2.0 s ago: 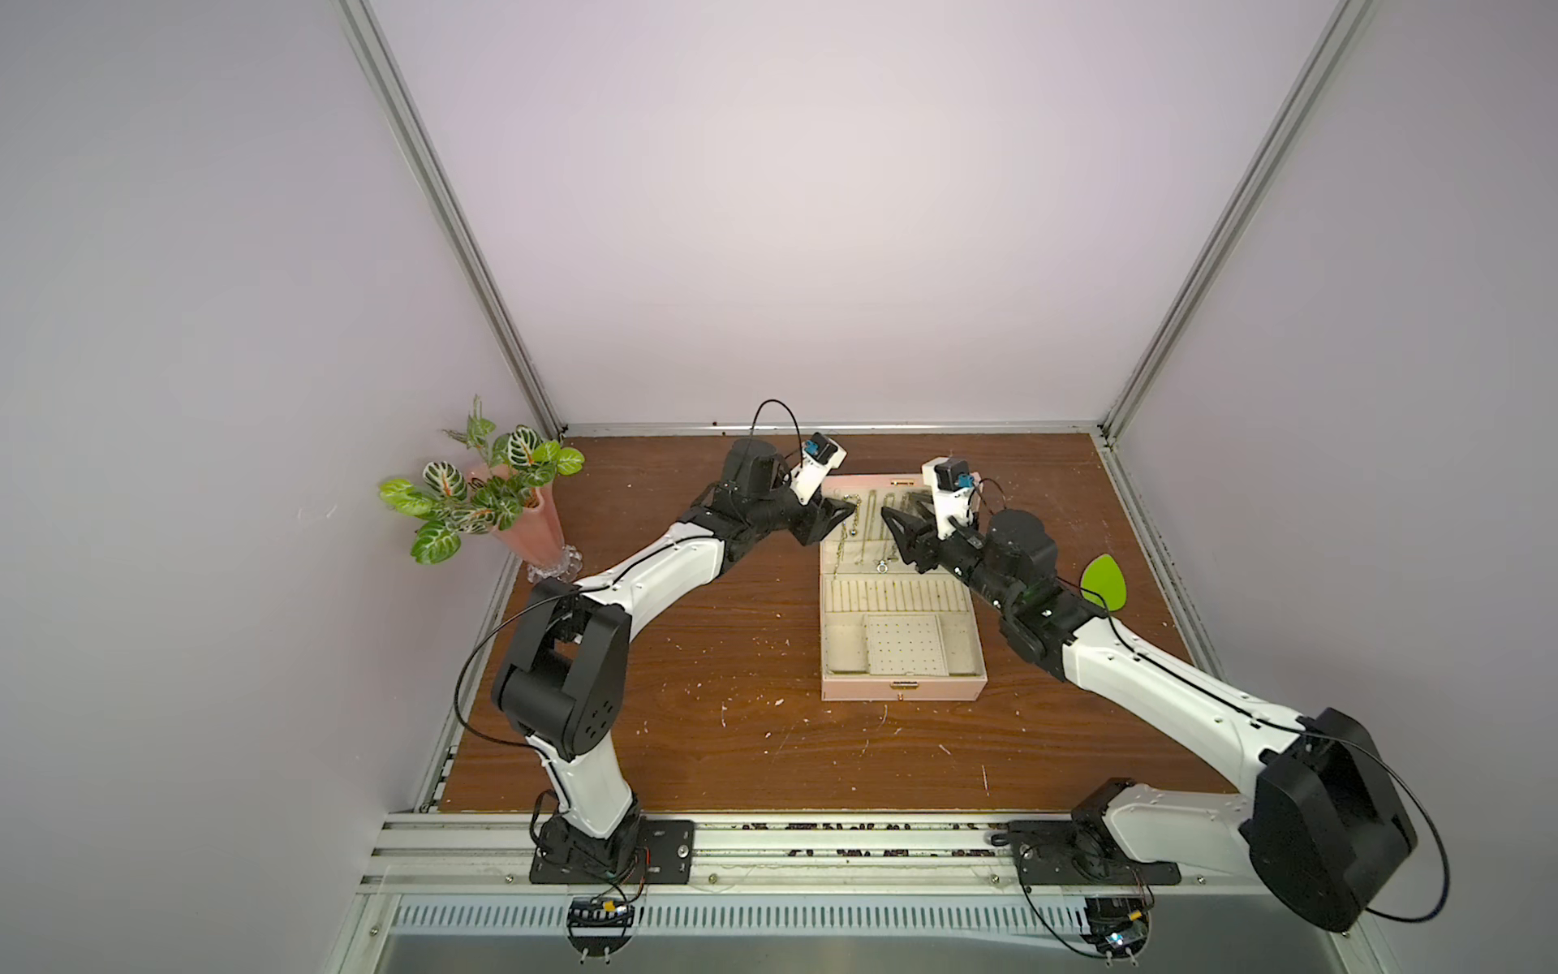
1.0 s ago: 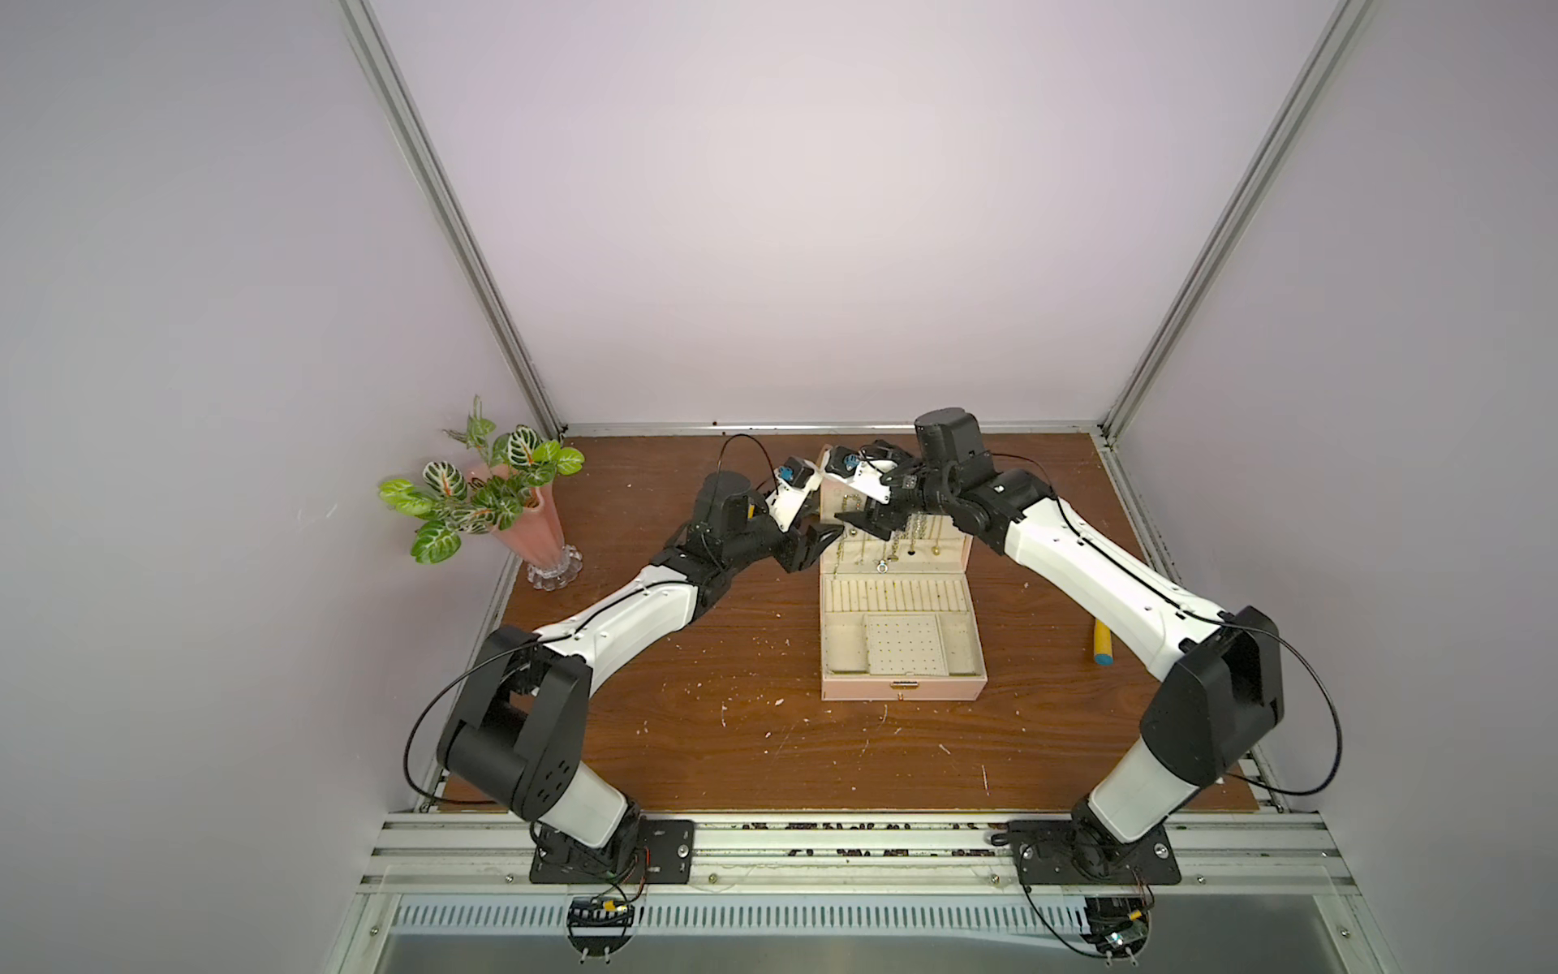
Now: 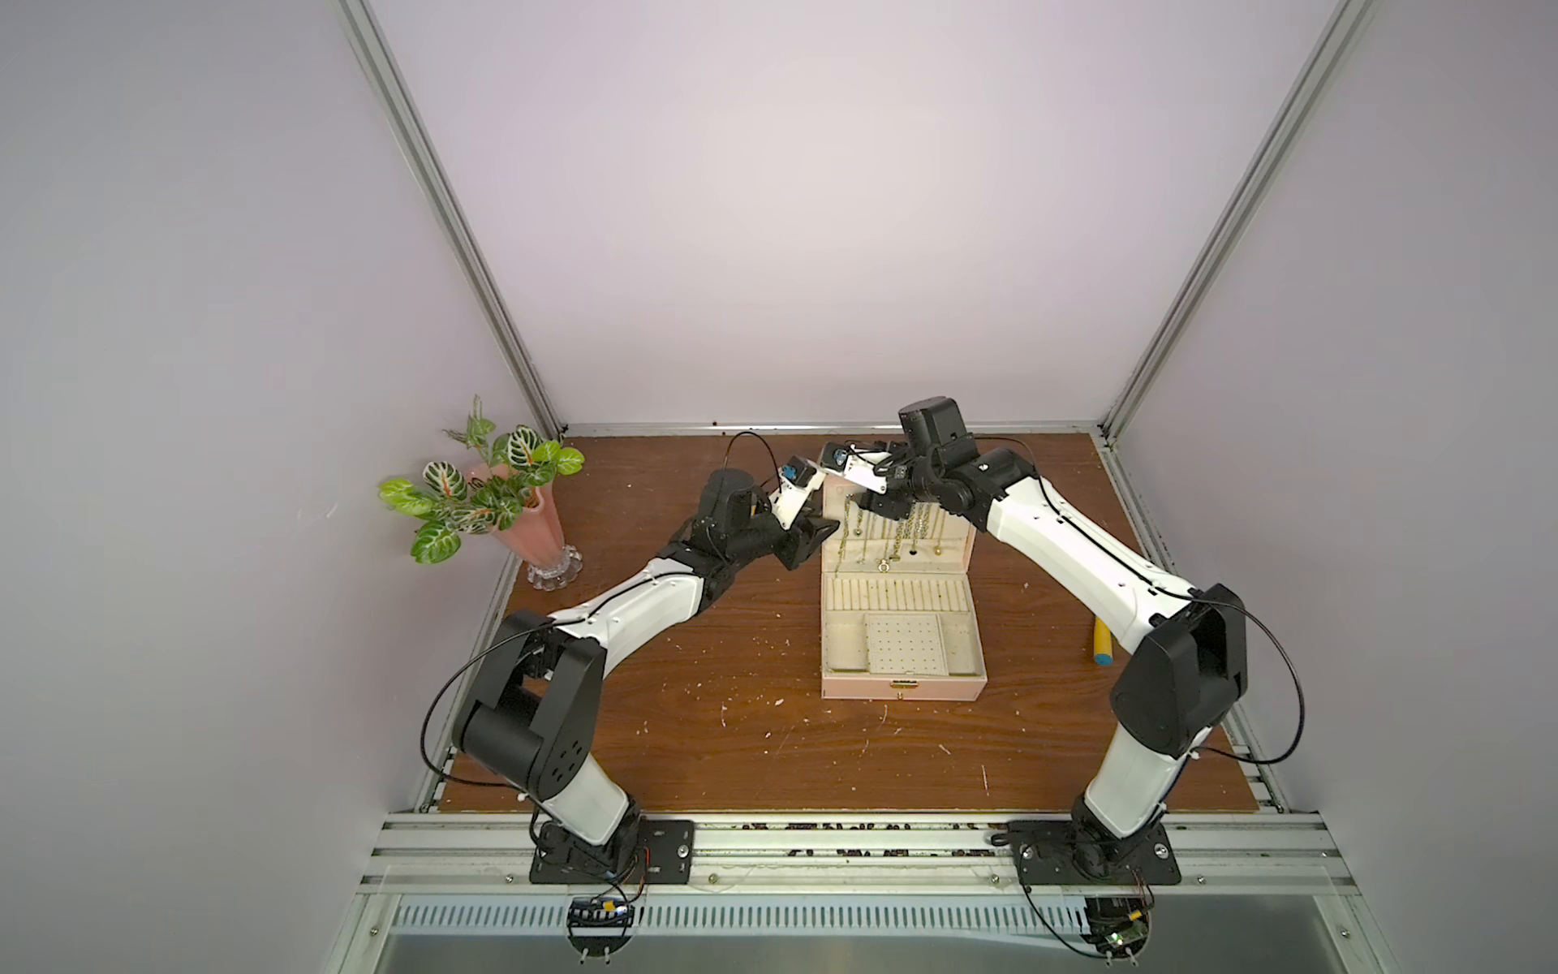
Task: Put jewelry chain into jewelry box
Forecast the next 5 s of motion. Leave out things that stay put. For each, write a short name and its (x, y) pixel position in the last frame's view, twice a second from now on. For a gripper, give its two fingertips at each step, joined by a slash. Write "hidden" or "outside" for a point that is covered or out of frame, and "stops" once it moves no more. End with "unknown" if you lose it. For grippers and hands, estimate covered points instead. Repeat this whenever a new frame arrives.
robot's right gripper: (853, 494)/(861, 461) (855, 487)/(862, 464) (857, 477)/(862, 462) (860, 477)/(865, 462) (864, 473)/(882, 435) (881, 556)/(894, 530) (874, 558)/(881, 538) (872, 546)/(876, 531) (875, 543)/(877, 535) stops

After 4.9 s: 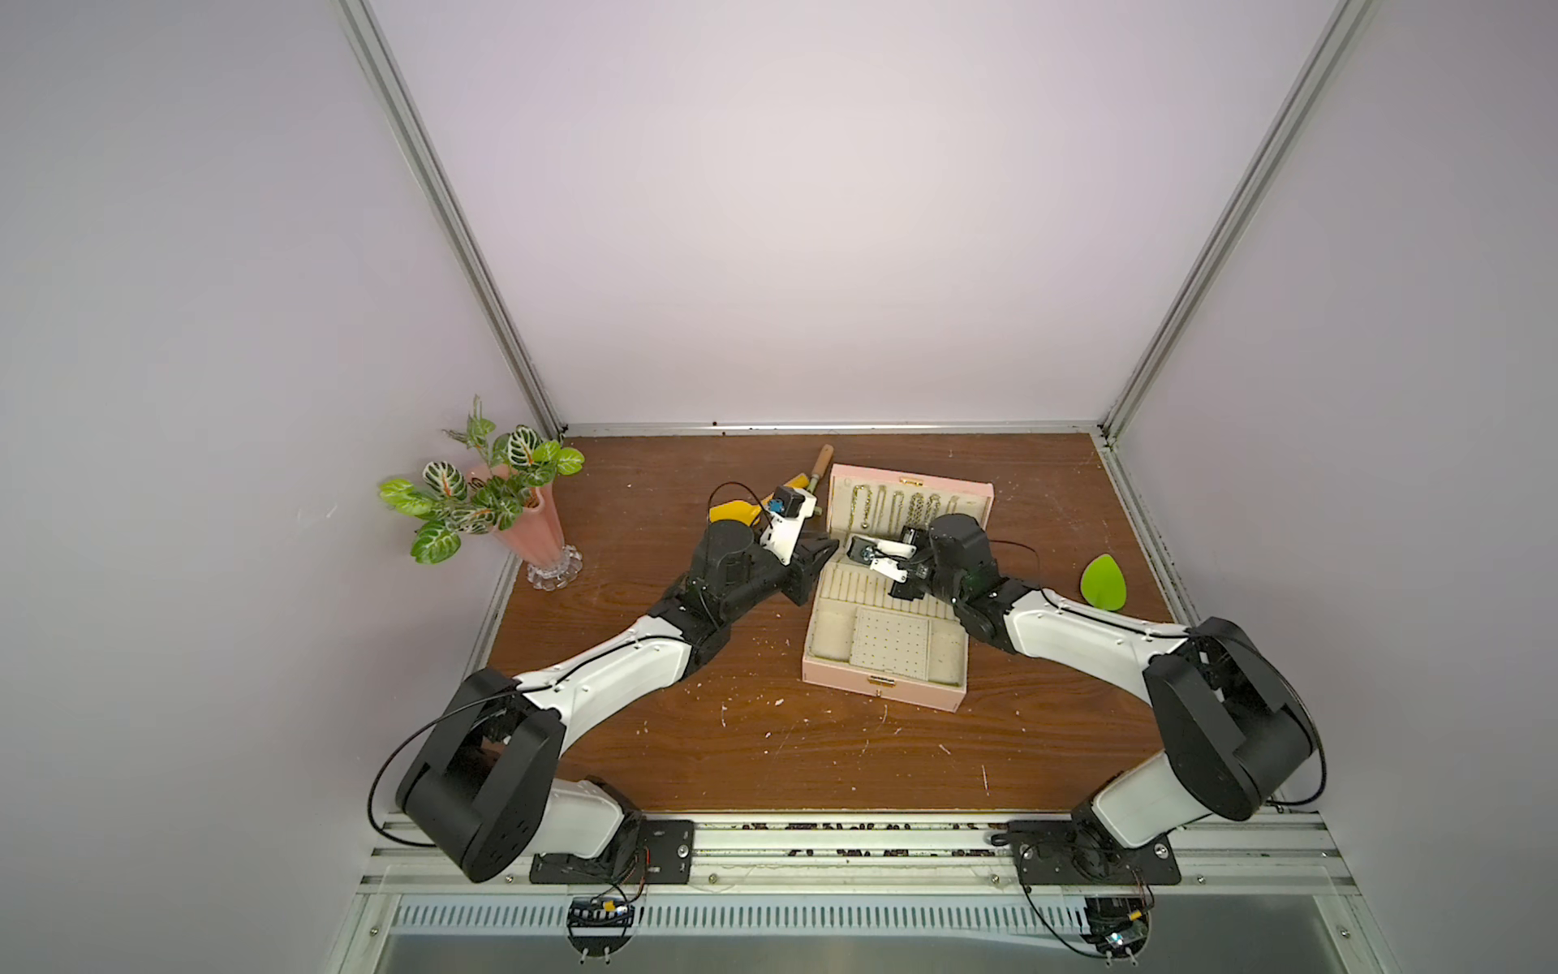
robot's left gripper: (829, 536)/(838, 544) (832, 533)/(840, 537) (820, 536)/(833, 542) (813, 534)/(825, 540) (813, 533)/(825, 539) (825, 537)/(833, 542) (844, 552)/(846, 553) (839, 543)/(846, 546) (837, 539)/(844, 542) (848, 541)/(854, 543) (866, 535)/(870, 536)

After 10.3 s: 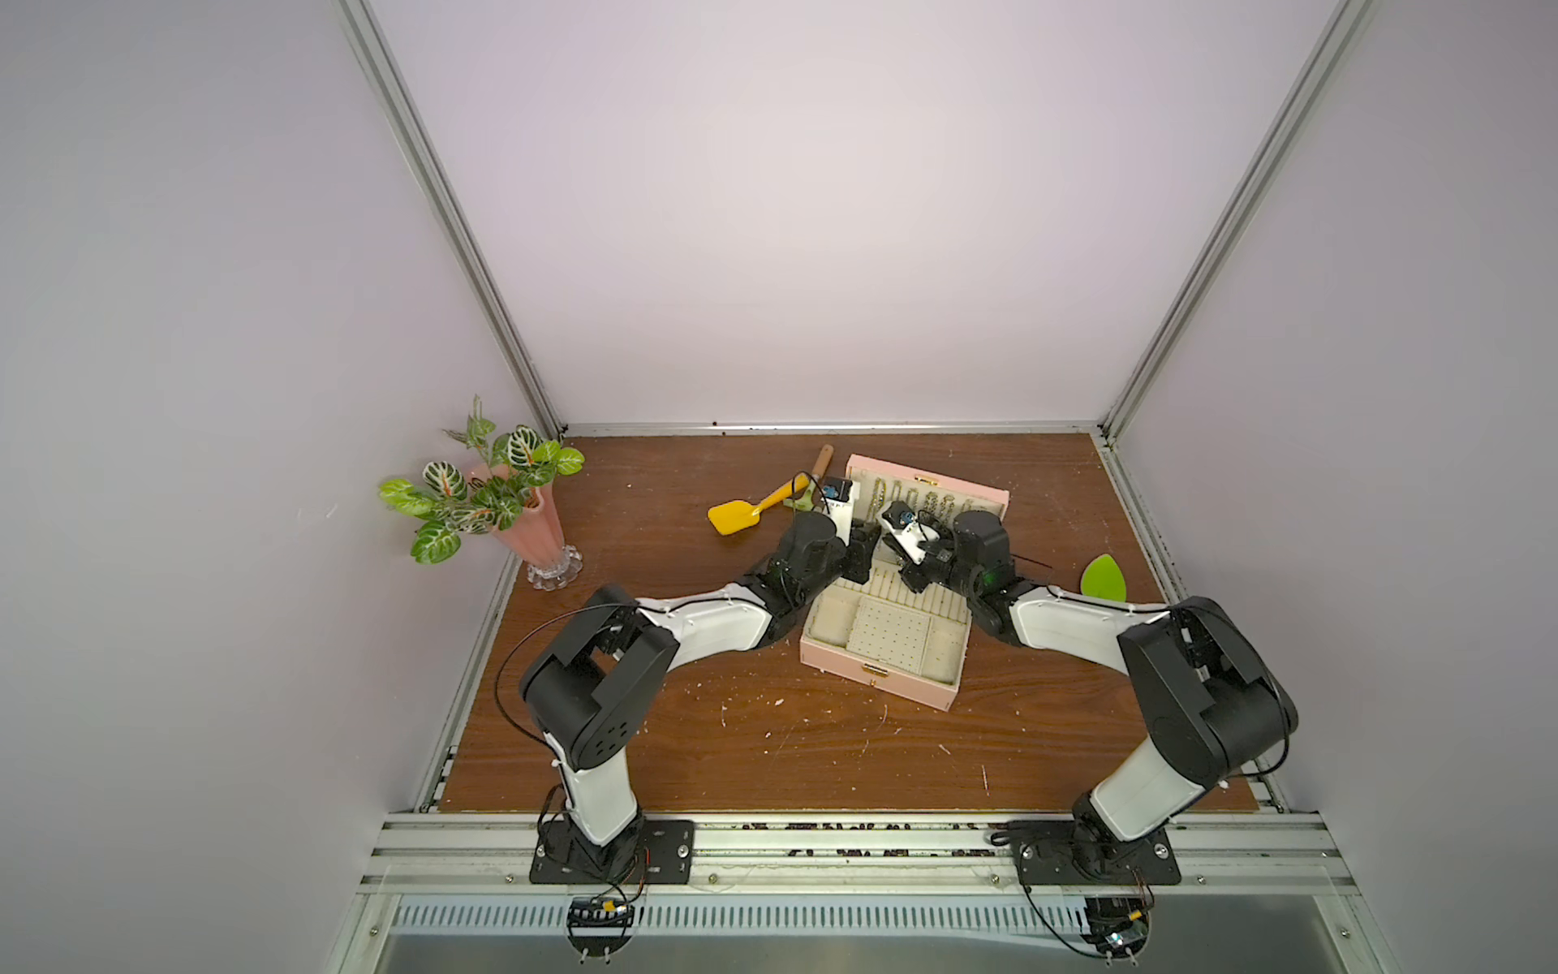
robot's left gripper: (862, 524)/(879, 529) (854, 525)/(869, 529) (849, 529)/(863, 532) (858, 518)/(873, 522) (865, 519)/(866, 519) (868, 499)/(869, 500) stops

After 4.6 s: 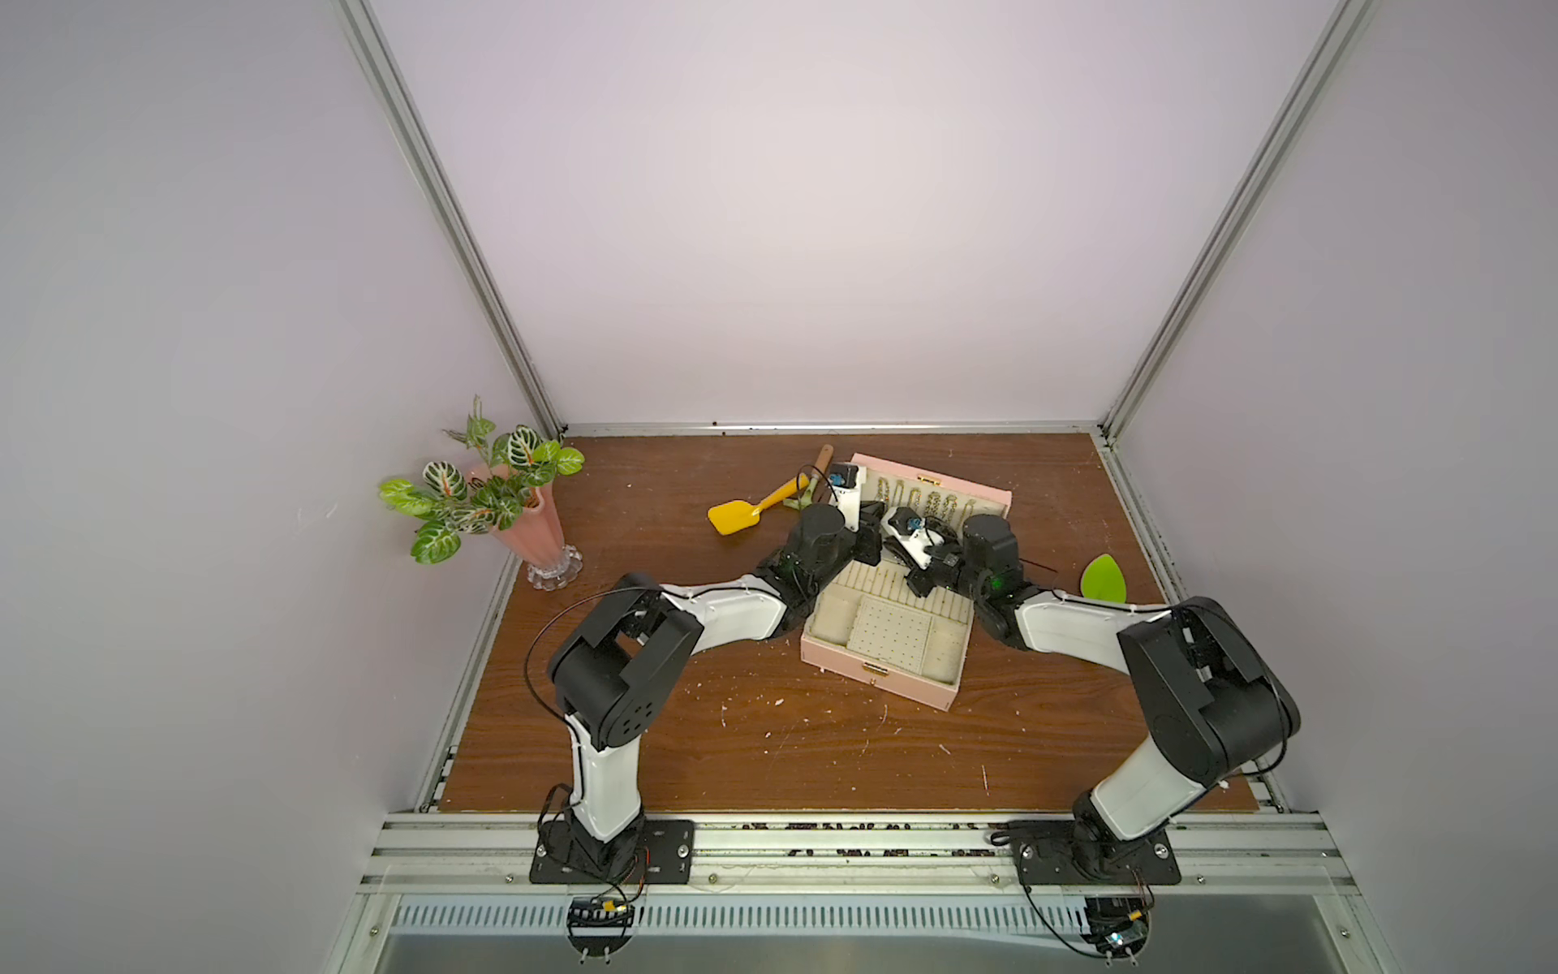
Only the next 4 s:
robot's left gripper: (875, 503)/(881, 505) (870, 497)/(879, 500) (864, 498)/(880, 504) (851, 503)/(877, 513) (778, 520)/(816, 539) (621, 559)/(679, 550) (609, 573)/(668, 566) (619, 561)/(677, 558) (619, 562)/(677, 558)
robot's right gripper: (883, 541)/(883, 541) (887, 536)/(888, 536) (888, 528)/(893, 522) (884, 533)/(898, 517) (972, 535)/(1017, 516) (1036, 580)/(1096, 587) (1016, 571)/(1075, 570) (996, 563)/(1052, 557) (996, 563)/(1053, 557)

